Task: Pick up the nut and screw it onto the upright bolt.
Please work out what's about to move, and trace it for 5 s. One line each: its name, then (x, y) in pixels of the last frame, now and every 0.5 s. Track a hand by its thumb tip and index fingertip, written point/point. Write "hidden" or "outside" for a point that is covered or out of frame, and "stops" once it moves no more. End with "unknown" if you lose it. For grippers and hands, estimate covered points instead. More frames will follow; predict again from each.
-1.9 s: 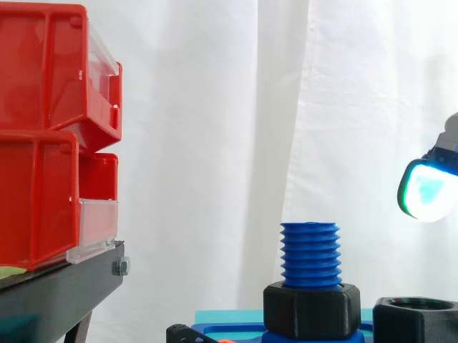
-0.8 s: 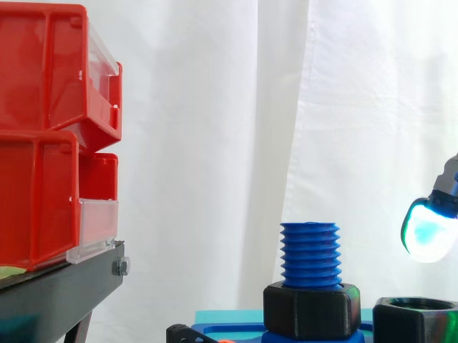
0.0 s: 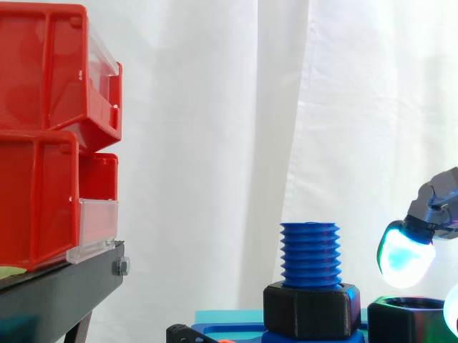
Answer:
black hex nut: (417, 324) (417, 324) (418, 324) (419, 325) (423, 325) (435, 327) (450, 287) (422, 178) (346, 137) (298, 153) (295, 185)
five-fingered robot hand: (452, 317)/(398, 283) (449, 315)/(389, 281) (447, 319)/(389, 287) (445, 327)/(397, 298) (446, 333)/(405, 307) (455, 334)/(414, 314) (457, 281)/(431, 279) (439, 162)/(403, 182) (370, 124)/(331, 143) (320, 144)/(288, 156) (319, 178)/(283, 186)

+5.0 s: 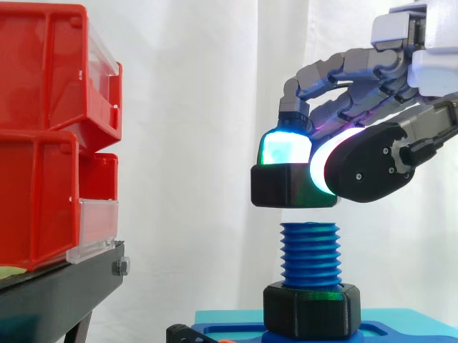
black hex nut: (295, 185) (301, 193) (304, 204) (306, 209) (309, 215) (306, 227) stops
five-fingered robot hand: (319, 178)/(283, 186) (329, 186)/(286, 192) (331, 195)/(288, 203) (333, 201)/(291, 213) (337, 209)/(294, 217) (323, 229)/(281, 239) (319, 237)/(278, 246) (324, 224)/(262, 240) (320, 156)/(257, 216) (290, 62)/(227, 174) (300, 77)/(240, 198)

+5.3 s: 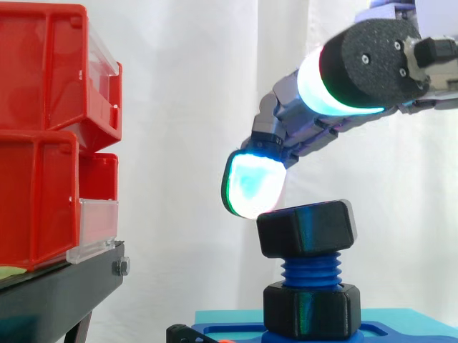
black hex nut: (306, 229) (309, 233) (311, 237) (312, 239) (311, 239) (310, 239) (311, 239) (316, 239) (317, 240) (314, 242) (312, 243)
five-fingered robot hand: (306, 86)/(248, 213) (316, 110)/(269, 222) (326, 135)/(289, 231) (328, 132)/(294, 223) (317, 89)/(273, 192) (292, 88)/(231, 204) (295, 117)/(224, 235) (306, 130)/(243, 243) (306, 134)/(274, 239) (302, 132)/(286, 230) (292, 121)/(253, 218)

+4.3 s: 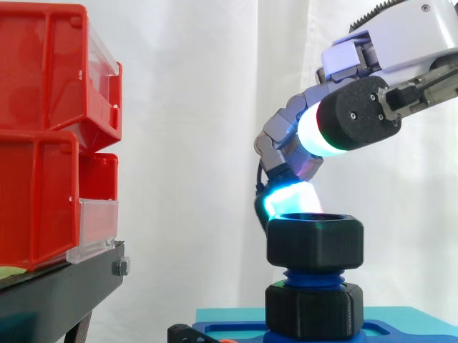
five-fingered robot hand: (306, 136)/(300, 235) (296, 125)/(266, 223) (286, 114)/(233, 211) (282, 107)/(210, 206) (301, 131)/(230, 227) (312, 143)/(249, 236) (325, 148)/(297, 233) (339, 132)/(338, 208) (332, 118)/(310, 193) (320, 135)/(249, 216) (317, 143)/(223, 226)

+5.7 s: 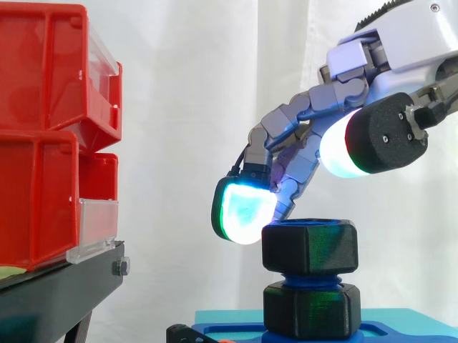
five-fingered robot hand: (328, 156)/(241, 239) (331, 162)/(276, 241) (345, 171)/(327, 235) (363, 168)/(364, 224) (339, 149)/(278, 225) (334, 152)/(248, 232) (335, 158)/(242, 239) (337, 161)/(264, 241) (341, 170)/(299, 243) (347, 182)/(345, 243) (337, 152)/(302, 226)

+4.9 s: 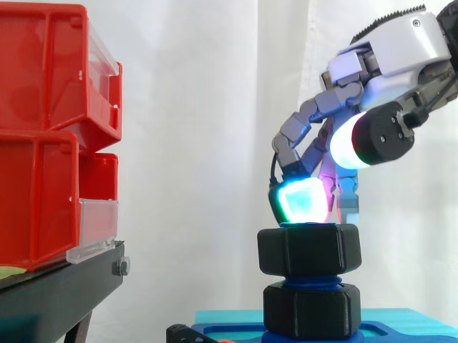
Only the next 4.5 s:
five-fingered robot hand: (339, 152)/(309, 224) (328, 153)/(274, 234) (318, 154)/(238, 244) (329, 170)/(276, 249) (339, 181)/(320, 243) (349, 173)/(345, 232) (342, 158)/(308, 227) (324, 157)/(252, 239) (326, 166)/(254, 252) (331, 177)/(284, 251)

